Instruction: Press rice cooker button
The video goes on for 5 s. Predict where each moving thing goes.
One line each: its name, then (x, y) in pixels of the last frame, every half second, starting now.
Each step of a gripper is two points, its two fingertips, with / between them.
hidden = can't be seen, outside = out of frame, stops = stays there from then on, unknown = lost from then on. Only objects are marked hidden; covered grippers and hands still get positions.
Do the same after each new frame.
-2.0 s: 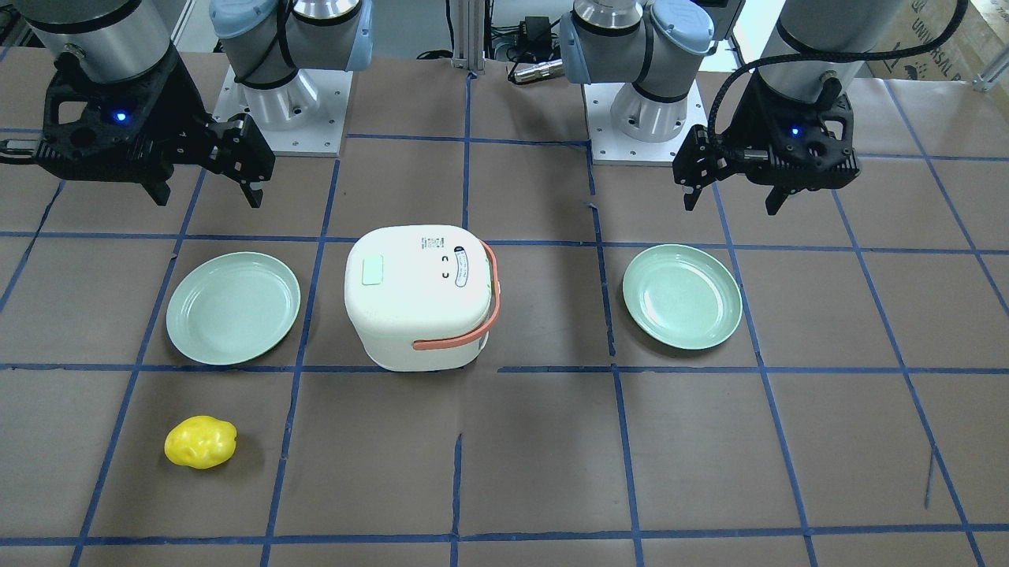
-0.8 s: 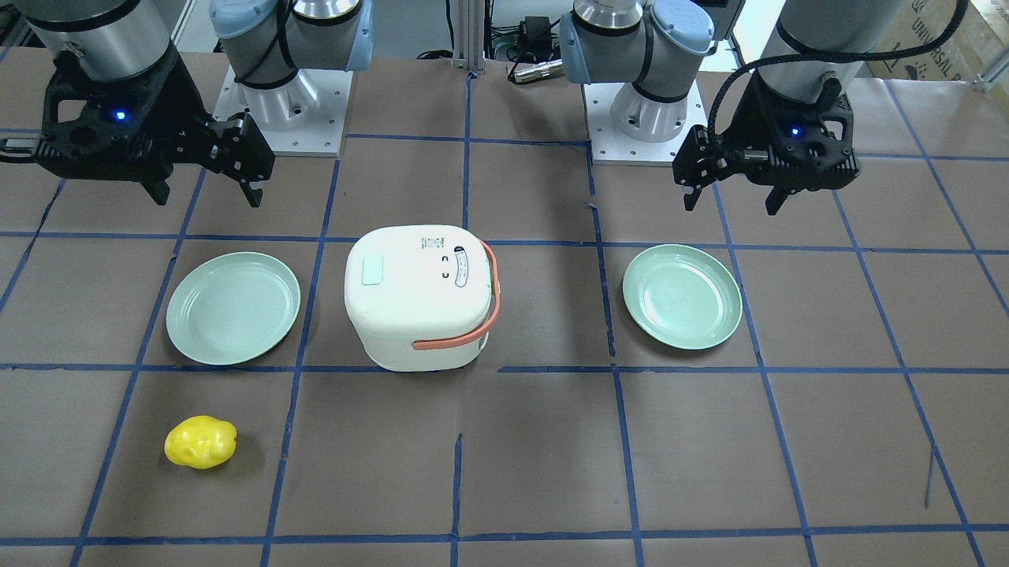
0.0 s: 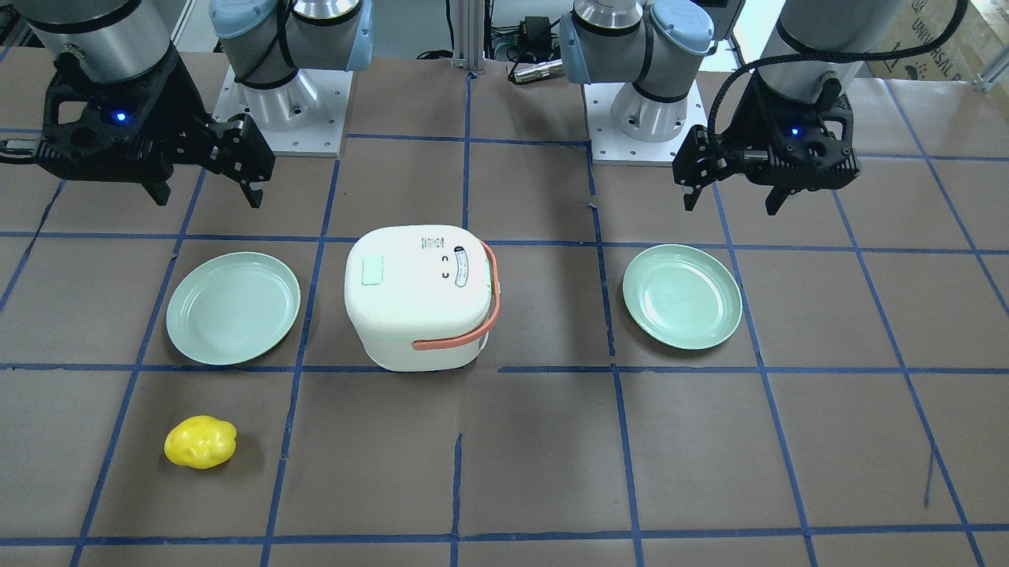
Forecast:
robot's right gripper: (254, 202)/(167, 201) (255, 202)/(168, 201) (256, 201)/(169, 200) (256, 202)/(169, 201) (269, 206)/(204, 203) (313, 209)/(312, 209) (359, 236)/(358, 236) (365, 255)/(365, 255) (368, 266)/(368, 266) (370, 270)/(370, 270) (372, 274)/(371, 274)

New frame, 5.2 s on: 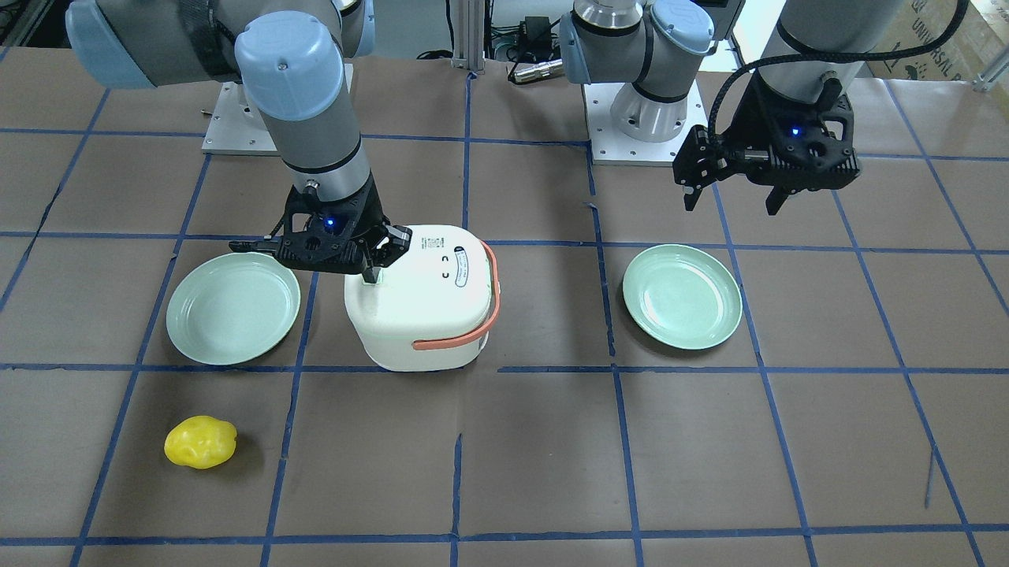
robot's right gripper: (372, 275)/(371, 275) (371, 275)/(371, 275) (371, 274)/(371, 274) (372, 274)/(371, 274) (372, 275)/(371, 274) (374, 272)/(368, 271) (352, 255)/(344, 255) (304, 248)/(285, 248) (259, 233)/(213, 233) (256, 208)/(174, 206) (257, 207)/(171, 206)

